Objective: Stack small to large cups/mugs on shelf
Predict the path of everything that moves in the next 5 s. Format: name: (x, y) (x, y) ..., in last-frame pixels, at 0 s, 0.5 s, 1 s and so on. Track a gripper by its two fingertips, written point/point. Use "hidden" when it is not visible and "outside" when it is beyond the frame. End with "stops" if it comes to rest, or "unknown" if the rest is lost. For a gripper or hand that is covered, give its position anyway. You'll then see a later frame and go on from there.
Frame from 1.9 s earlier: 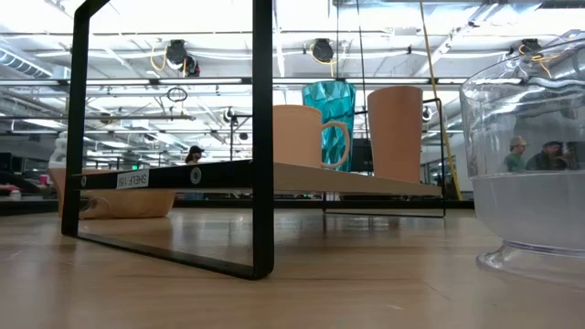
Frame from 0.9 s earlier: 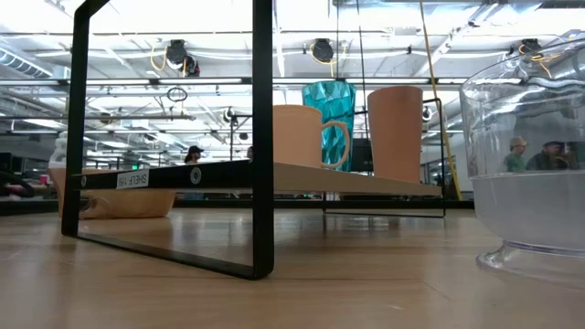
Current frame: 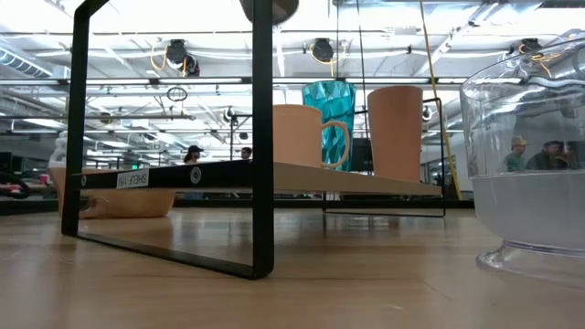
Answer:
gray-blue plastic cup: (269, 3) (280, 5) (287, 8) (287, 10) (294, 8) (296, 8) (298, 9) (303, 8) hidden hidden hidden
robot's right gripper: outside outside outside/(319, 19) outside/(301, 21) outside/(284, 28) outside/(282, 19) outside/(283, 20) outside/(288, 24) outside outside outside

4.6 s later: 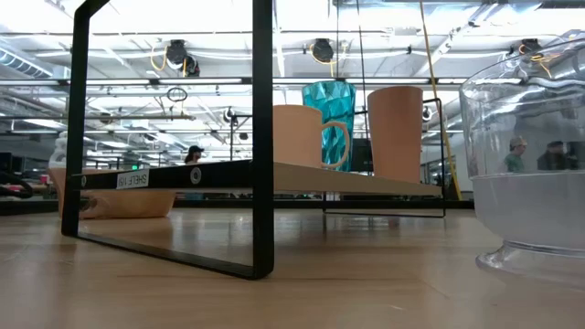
gray-blue plastic cup: hidden hidden (388, 21) (373, 44) (367, 85) (362, 101) (359, 111) (358, 116) (359, 115) (371, 98) (374, 107)
robot's right gripper: outside outside (372, 16)/(382, 49) (356, 57)/(370, 82) (349, 106)/(366, 122) (346, 123)/(364, 135) (342, 134)/(361, 145) (343, 139)/(361, 149) (341, 137)/(362, 149) (346, 101)/(367, 118) (349, 107)/(369, 121)

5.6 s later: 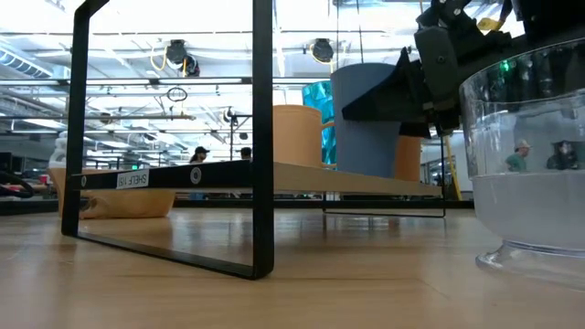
robot's right gripper: (343, 116)/(362, 129) (342, 115)/(363, 129) (345, 82)/(364, 105) (348, 85)/(366, 107) (350, 94)/(365, 113) (365, 83)/(376, 102) (382, 81)/(387, 102) (426, 67)/(419, 95) (453, 94)/(441, 123) (404, 117)/(404, 133) (400, 106)/(401, 124)

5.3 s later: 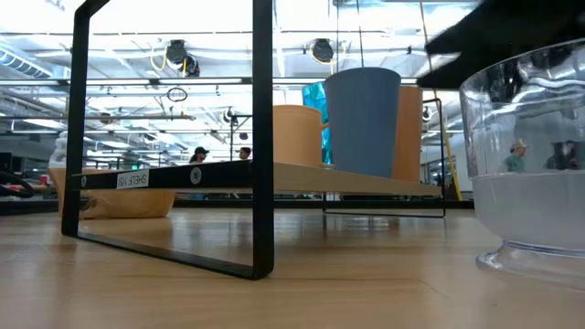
clear footed mug: (543, 161) (543, 161) (543, 161) (543, 161) (543, 161) (543, 161) (543, 161) (542, 161) (534, 163) (529, 152) (512, 116)
robot's left gripper: outside (158, 10)/outside (153, 4)/outside (164, 26)/(150, 16) (175, 19)/(161, 9) stops
robot's right gripper: (422, 50)/(416, 81) outside outside outside outside outside outside outside outside outside outside

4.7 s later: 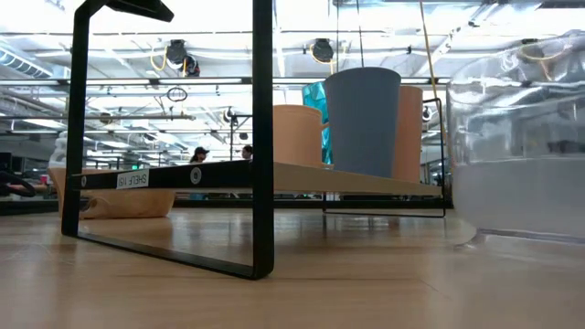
clear footed mug: (526, 147) (503, 96) (382, 11) (296, 3) (250, 3) (223, 10) (220, 31) (235, 59) (245, 69) (245, 64) (245, 62)
robot's left gripper: (174, 19)/(161, 9) (175, 18)/(162, 9) outside outside outside outside outside outside (239, 15)/(204, 16) (240, 26)/(219, 28) (241, 27)/(217, 28)
robot's right gripper: outside outside outside outside (284, 5)/(285, 6) (253, 21)/(254, 22) (254, 53)/(255, 54) (266, 72)/(267, 75) (284, 75)/(284, 77) (287, 76)/(287, 79) (290, 78)/(289, 79)

